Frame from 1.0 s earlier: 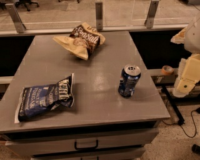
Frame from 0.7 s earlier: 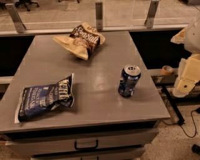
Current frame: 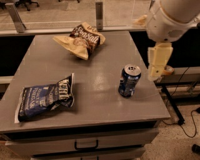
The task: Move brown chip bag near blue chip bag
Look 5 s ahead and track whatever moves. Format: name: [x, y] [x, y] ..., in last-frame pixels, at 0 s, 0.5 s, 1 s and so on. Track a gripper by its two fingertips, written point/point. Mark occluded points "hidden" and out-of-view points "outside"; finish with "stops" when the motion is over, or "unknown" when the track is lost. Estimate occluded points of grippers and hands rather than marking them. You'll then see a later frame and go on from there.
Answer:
brown chip bag: [81, 41] [81, 41] [81, 41] [81, 41] [81, 41] [81, 41] [79, 41] [78, 41] [76, 42] [73, 43] [67, 47]
robot gripper: [133, 23]/[152, 79] [101, 12]/[130, 61] [91, 11]/[124, 58] [88, 14]/[121, 59] [79, 17]/[108, 60] [70, 20]/[96, 60] [68, 28]/[88, 56] [71, 37]/[81, 51] [72, 41]/[76, 47] [69, 40]/[74, 44] [65, 41]/[70, 43]

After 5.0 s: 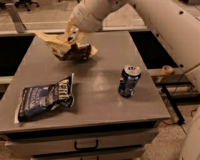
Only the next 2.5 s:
brown chip bag: [67, 47] [65, 50] [61, 56] [57, 62] [57, 63] [56, 63]
blue chip bag: [46, 98] [46, 98] [46, 98] [46, 98] [48, 98] [50, 97]
robot gripper: [65, 41]/[70, 43] [62, 44]/[67, 46] [55, 52]/[61, 55] [50, 55]/[60, 64] [51, 45]/[73, 70] [52, 36]/[87, 75]

